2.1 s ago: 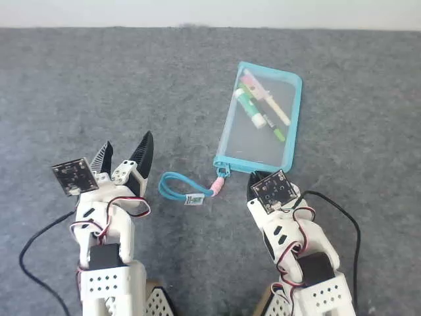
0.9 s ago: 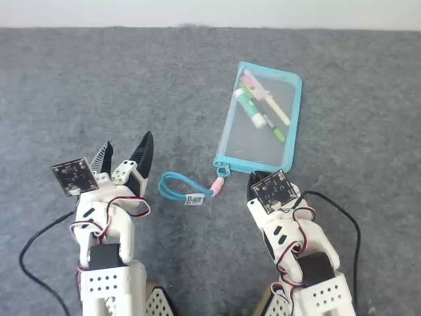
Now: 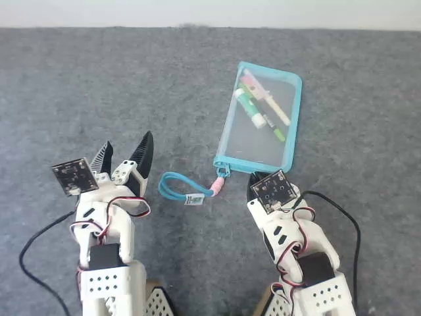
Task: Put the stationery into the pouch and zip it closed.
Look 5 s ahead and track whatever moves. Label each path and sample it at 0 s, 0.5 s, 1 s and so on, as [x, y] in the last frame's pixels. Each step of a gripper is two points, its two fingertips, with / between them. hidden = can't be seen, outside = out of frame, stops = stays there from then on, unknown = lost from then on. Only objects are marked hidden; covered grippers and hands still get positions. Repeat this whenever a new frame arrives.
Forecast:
left gripper: [109, 141]/[149, 131] [122, 159]/[162, 151] [136, 177]/[176, 172] [144, 188]/[184, 184] stops
right gripper: [252, 173]/[257, 172] [267, 182]/[271, 181] [282, 191]/[286, 190] [291, 196]/[295, 195] [291, 196]/[295, 195] [291, 196]/[295, 195] [291, 196]/[295, 195] [291, 201]/[295, 200] [291, 206]/[295, 204] [291, 212]/[295, 210] [291, 217]/[295, 215]

